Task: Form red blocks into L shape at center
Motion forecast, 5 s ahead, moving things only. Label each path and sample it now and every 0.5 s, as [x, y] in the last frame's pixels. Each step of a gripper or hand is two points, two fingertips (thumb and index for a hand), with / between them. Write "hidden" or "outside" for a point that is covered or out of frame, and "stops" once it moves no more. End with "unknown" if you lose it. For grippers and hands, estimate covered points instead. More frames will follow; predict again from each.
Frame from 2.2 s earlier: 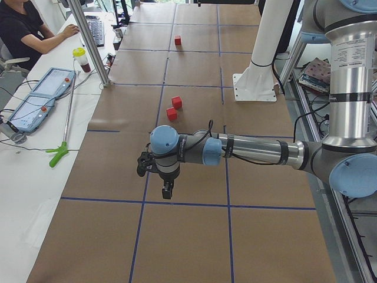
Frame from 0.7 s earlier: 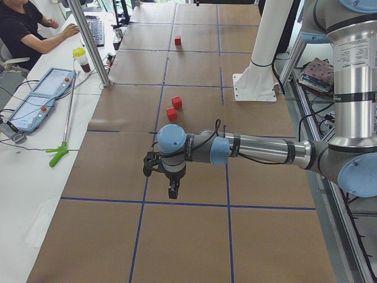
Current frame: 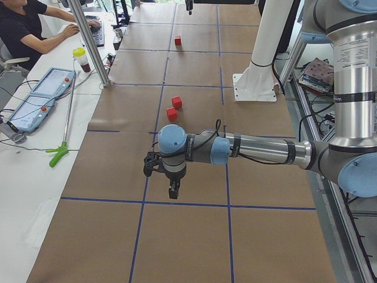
red block: [178, 40] [178, 40] [178, 40] [178, 41] [178, 40] [177, 41] [180, 47] [189, 59] [196, 71] [198, 79] [198, 81]
hand on the left: [93, 25]/[99, 25] [93, 26]/[99, 26] [94, 26]/[100, 27] [94, 26]/[100, 27] [92, 28]/[98, 29] [85, 29]/[91, 31] [69, 28]/[73, 31] [57, 33]/[57, 35] [48, 37]/[46, 38] stops
robot's right gripper: [189, 19]/[186, 15] [182, 33]/[181, 27] [179, 40]/[178, 35] [178, 41]/[177, 35] [178, 43]/[177, 38] [176, 41]/[175, 37] [180, 49]/[180, 46] [191, 66]/[192, 63] [198, 77]/[199, 73] [198, 83]/[199, 79] [197, 85]/[198, 80]

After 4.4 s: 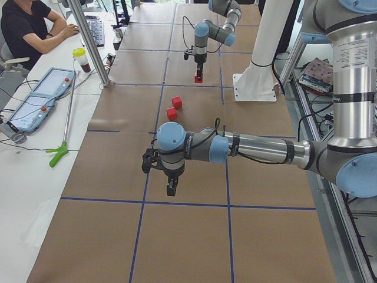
robot's left gripper: [173, 192]/[177, 172] [174, 192]/[177, 172] [174, 192]/[177, 172] [174, 192]/[178, 172] [174, 192]/[178, 172] [172, 184]/[174, 164] [170, 143]/[170, 126] [176, 106]/[173, 93] [173, 105]/[170, 94] [178, 105]/[173, 95] [178, 105]/[174, 96]
robot's right gripper: [198, 82]/[199, 78] [197, 84]/[198, 80] [197, 86]/[198, 81] [197, 87]/[198, 82] [197, 88]/[199, 80] [196, 80]/[197, 73] [194, 61]/[195, 56] [192, 50]/[193, 45] stops

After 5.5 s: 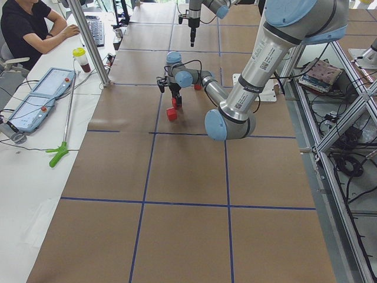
red block: [177, 103] [178, 94] [180, 86] [182, 80] [184, 80] [186, 81] [188, 81] [189, 82] [191, 82] stops
robot's left gripper: [178, 107]/[174, 98] [177, 102]/[174, 96] [177, 87]/[176, 81] [184, 81]/[184, 76] [184, 81]/[184, 77] [186, 83]/[186, 78] [187, 84]/[188, 80] [190, 85]/[190, 80] stops
robot's right gripper: [192, 48]/[192, 42] [191, 47]/[192, 42] [189, 45]/[190, 40] [189, 46]/[190, 40] [189, 45]/[190, 39] [189, 43]/[190, 37] [188, 40]/[188, 34] stops

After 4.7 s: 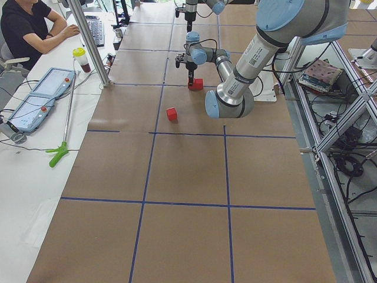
red block: [171, 114] [171, 114] [171, 114] [171, 114] [171, 114] [171, 114] [171, 114] [171, 114] [171, 114] [173, 111] [178, 102]
robot's left gripper: [191, 86]/[191, 81] [191, 87]/[191, 82] [191, 86]/[192, 81] [192, 87]/[192, 78] [187, 81]/[188, 72] [173, 95]/[172, 85] [168, 112]/[164, 101] [170, 117]/[164, 106] [174, 118]/[169, 109] [171, 116]/[168, 109] [174, 104]/[168, 99]

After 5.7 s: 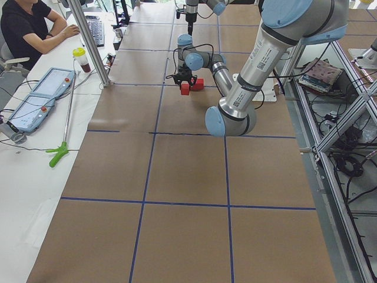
red block: [185, 89] [188, 88] [192, 87] [194, 87] [193, 88] [192, 89] [192, 89] [192, 89] [192, 89] hidden hidden
robot's left gripper: [189, 90]/[181, 90] [195, 87]/[187, 87] [198, 88]/[190, 88] [197, 87]/[190, 88] [196, 88]/[189, 89] [197, 88]/[187, 89] [198, 84]/[185, 85] [192, 76]/[178, 75] [184, 88]/[170, 83] [174, 112]/[164, 103] [167, 136]/[163, 123]
robot's right gripper: [189, 42]/[189, 35] [189, 41]/[189, 35] [189, 42]/[189, 35] [189, 42]/[189, 35] [189, 41]/[189, 35] [189, 41]/[189, 35] [189, 41]/[189, 35] [189, 41]/[189, 35] [186, 35]/[186, 30] [179, 26]/[181, 21] [179, 18]/[180, 13]

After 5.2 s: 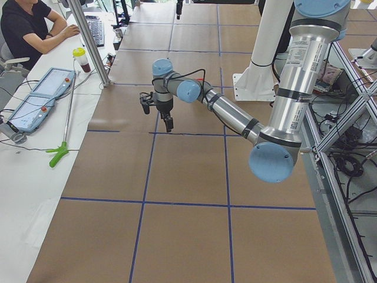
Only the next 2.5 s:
robot's left gripper: [164, 144]/[162, 130] [153, 169]/[157, 152] [159, 199]/[164, 178] [167, 202]/[171, 181] [166, 198]/[169, 177] [166, 197]/[168, 177]
robot's right gripper: [180, 14]/[181, 10] [183, 6]/[183, 2] [189, 2]/outside [195, 3]/outside [197, 5]/outside [198, 4]/outside

